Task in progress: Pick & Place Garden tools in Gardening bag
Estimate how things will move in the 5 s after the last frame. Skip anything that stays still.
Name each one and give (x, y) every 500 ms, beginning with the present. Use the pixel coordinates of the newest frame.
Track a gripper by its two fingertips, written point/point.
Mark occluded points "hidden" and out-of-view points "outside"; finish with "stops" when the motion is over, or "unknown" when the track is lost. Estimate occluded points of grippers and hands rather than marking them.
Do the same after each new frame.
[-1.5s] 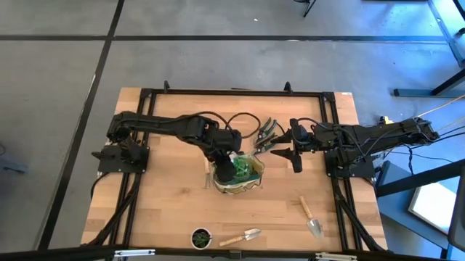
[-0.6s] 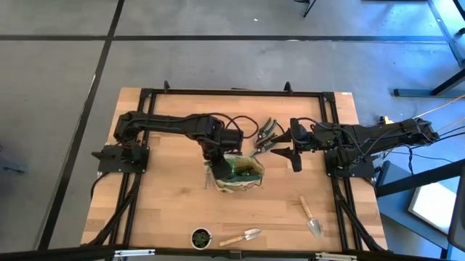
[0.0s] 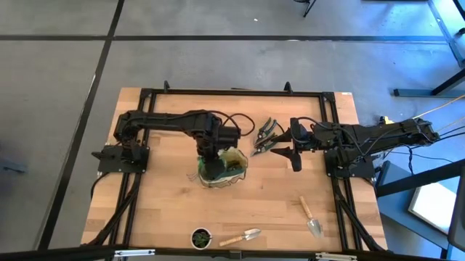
robot's left gripper: (209, 159)/(210, 161) (212, 162)/(212, 164) (217, 159)/(217, 161) (217, 159)/(218, 161) (219, 160)/(219, 162) (219, 159)/(219, 162) (217, 156)/(219, 165) (222, 152)/(225, 161) (229, 143)/(232, 154) (247, 141)/(249, 151) (253, 140)/(255, 150)

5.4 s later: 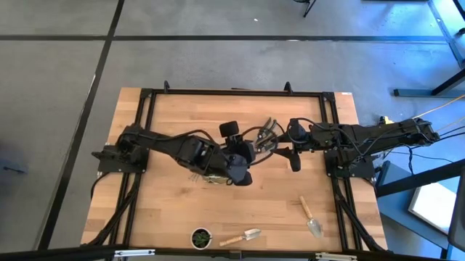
robot's left gripper: (252, 142)/(254, 152) (250, 161)/(253, 169) (246, 181)/(248, 188) (231, 187)/(232, 188) (204, 169)/(204, 169) (182, 145)/(182, 146) (172, 136)/(172, 136) (173, 140)/(173, 140) (179, 139)/(179, 139) (187, 149)/(187, 149) (188, 144)/(188, 144)
robot's right gripper: (270, 151)/(271, 141) (270, 151)/(271, 141) (270, 151)/(271, 141) (270, 150)/(271, 141) (269, 149)/(270, 140) (249, 160)/(251, 153) (255, 180)/(256, 171) (253, 188)/(256, 180) (249, 187)/(252, 180) (252, 190)/(254, 183) (253, 201)/(255, 193)

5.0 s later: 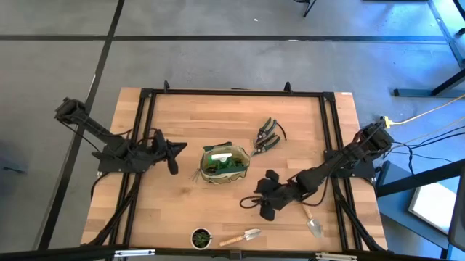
robot's left gripper: (188, 144)/(188, 144) (193, 149)/(193, 149) (198, 176)/(198, 176) (204, 185)/(204, 185) (207, 181)/(207, 181) (207, 180)/(207, 180) (204, 172)/(204, 172) (202, 169)/(202, 169) (201, 163)/(201, 163) (203, 165)/(203, 165) (200, 176)/(200, 176)
robot's right gripper: (253, 201)/(255, 193) (277, 201)/(281, 193) (272, 163)/(277, 159) (273, 140)/(276, 138) (258, 144)/(262, 142) (254, 151)/(257, 149) (251, 158)/(254, 156) (250, 167)/(252, 164) (247, 169)/(250, 166) (242, 176)/(244, 172) (243, 191)/(244, 186)

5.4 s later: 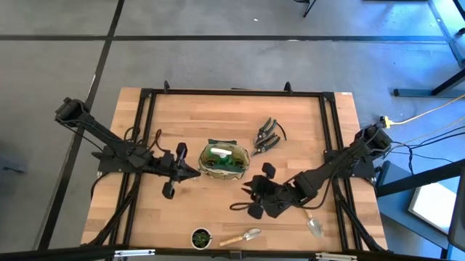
robot's right gripper: (242, 188)/(244, 184) (272, 164)/(275, 162) (283, 154)/(290, 151) (286, 145)/(295, 142) (274, 147)/(283, 145) (268, 144)/(277, 142) (268, 145)/(277, 144) (268, 142)/(275, 143) (270, 145)/(276, 146) stops

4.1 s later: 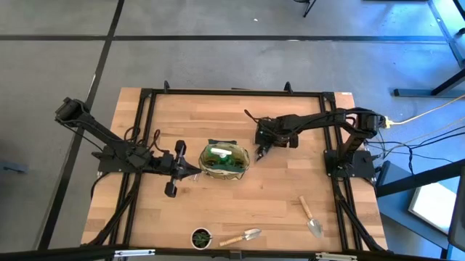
green-handled pruning shears: (264, 146) (266, 148) (268, 150) (269, 153) (272, 155) (272, 161) (267, 168) (259, 160) (262, 158) (265, 156) (260, 153)
robot's left gripper: (201, 172)/(201, 172) (201, 171)/(201, 171) (202, 171)/(201, 171) (201, 172)/(201, 172) (198, 183)/(198, 183) (203, 192)/(203, 192) (206, 191)/(206, 192) (207, 190)/(207, 190) (210, 188)/(210, 188) (214, 177)/(214, 177) (213, 177)/(213, 177)
robot's right gripper: (270, 145)/(276, 146) (269, 146)/(275, 147) (272, 148)/(275, 148) (271, 149)/(273, 149) (271, 141)/(273, 140) (268, 150)/(270, 148) (260, 160)/(261, 157) (253, 153)/(254, 150) (263, 152)/(263, 149) (274, 148)/(273, 145) (257, 149)/(256, 146)

